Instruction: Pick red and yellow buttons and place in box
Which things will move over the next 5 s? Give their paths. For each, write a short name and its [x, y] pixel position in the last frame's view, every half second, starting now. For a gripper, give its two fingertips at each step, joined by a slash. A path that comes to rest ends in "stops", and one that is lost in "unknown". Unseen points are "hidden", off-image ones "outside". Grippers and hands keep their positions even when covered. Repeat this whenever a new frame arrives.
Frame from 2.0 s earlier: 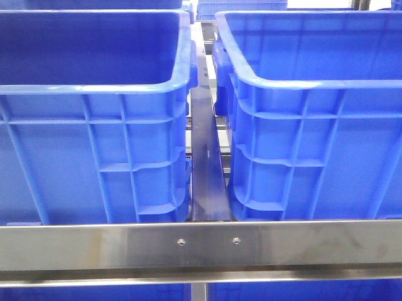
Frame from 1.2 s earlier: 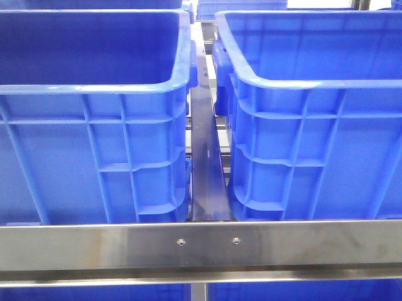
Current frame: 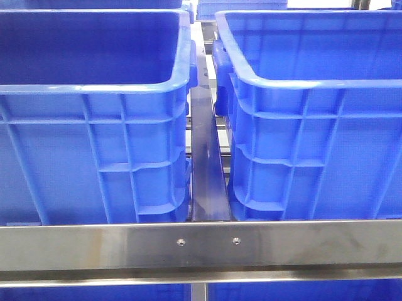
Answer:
red push button: hidden hidden hidden hidden hidden hidden [45, 23] [98, 9] [171, 4] [185, 4] [185, 4]
left gripper: outside outside [0, 78]/[8, 77] [0, 100]/[30, 99] [0, 122]/[39, 119] [0, 120]/[25, 119] [23, 62]/[44, 48] [87, 23]/[104, 5] [160, 20]/[177, 0] [174, 20]/[190, 0] [174, 20]/[190, 0]

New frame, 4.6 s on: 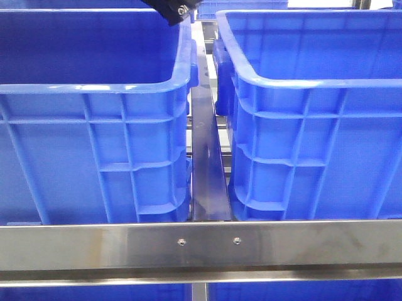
red push button: [185, 4] [185, 4] [185, 4] [185, 4] [185, 4] [185, 4] [185, 4] [185, 4] [234, 2] [283, 1] [311, 30]
left gripper: [174, 20]/[190, 0] [174, 20]/[190, 0] [174, 20]/[190, 0] [174, 20]/[190, 0] [174, 20]/[190, 0] [174, 20]/[190, 0] [174, 20]/[190, 0] [174, 20]/[190, 0] [171, 18]/[204, 0] [168, 15]/[217, 0] [168, 15]/[217, 0]
right gripper: outside outside outside outside outside outside outside [201, 0]/[210, 0] outside outside [312, 28]/[334, 26]

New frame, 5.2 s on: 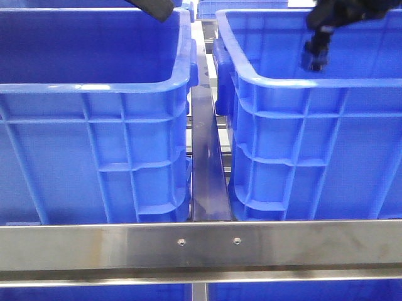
red push button: [318, 49] [329, 87] hidden [330, 88] stops
left gripper: [168, 15]/[217, 0] [168, 15]/[217, 0] [168, 15]/[217, 0] [168, 15]/[217, 0] [168, 15]/[217, 0] [168, 15]/[217, 0] [168, 15]/[217, 0] [62, 20]/[112, 9] [3, 31]/[68, 29] [26, 94]/[87, 91] [41, 124]/[97, 120]
right gripper: [312, 28]/[334, 26] [315, 74]/[340, 73] [310, 77]/[352, 78] [310, 50]/[355, 48] [357, 9]/[399, 2] outside outside outside outside outside outside

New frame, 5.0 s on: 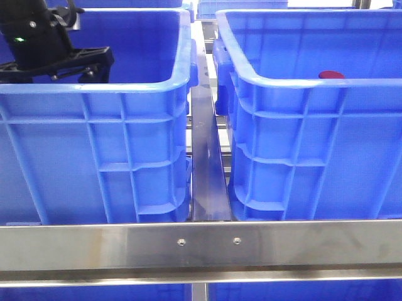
yellow push button: hidden hidden [96, 15] [147, 7] [220, 13] [234, 15] [234, 15] [234, 15] [234, 14] [234, 14] [292, 21]
left gripper: [41, 124]/[97, 120] [59, 85]/[100, 75] [77, 46]/[103, 31] [137, 23]/[155, 3] [204, 29]/[224, 7] [217, 31]/[237, 9] [217, 31]/[237, 9] [216, 31]/[238, 8] [211, 32]/[242, 6] [207, 32]/[247, 3] [203, 37]/[254, 5]
right gripper: outside outside outside outside outside outside outside [289, 0]/[295, 0] [271, 1]/[275, 0] [254, 1]/[256, 0] [309, 7]/[306, 0]

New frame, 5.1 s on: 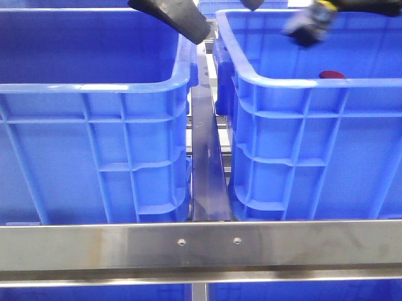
yellow push button: [312, 23] [382, 33] [388, 54] [373, 81] hidden hidden hidden hidden hidden hidden hidden
left gripper: [203, 38]/[255, 6] [202, 40]/[255, 8] [201, 41]/[255, 9] [201, 41]/[254, 9] [201, 41]/[254, 9] [201, 41]/[254, 9] [202, 41]/[253, 9] [220, 24]/[235, 9] outside [59, 15]/[67, 2] outside
right gripper: [329, 9]/[324, 0] [385, 12]/[389, 10] [378, 34]/[398, 34] [359, 64]/[383, 64] [355, 72]/[387, 73] [360, 65]/[396, 67] [388, 24]/[401, 24] outside outside outside outside

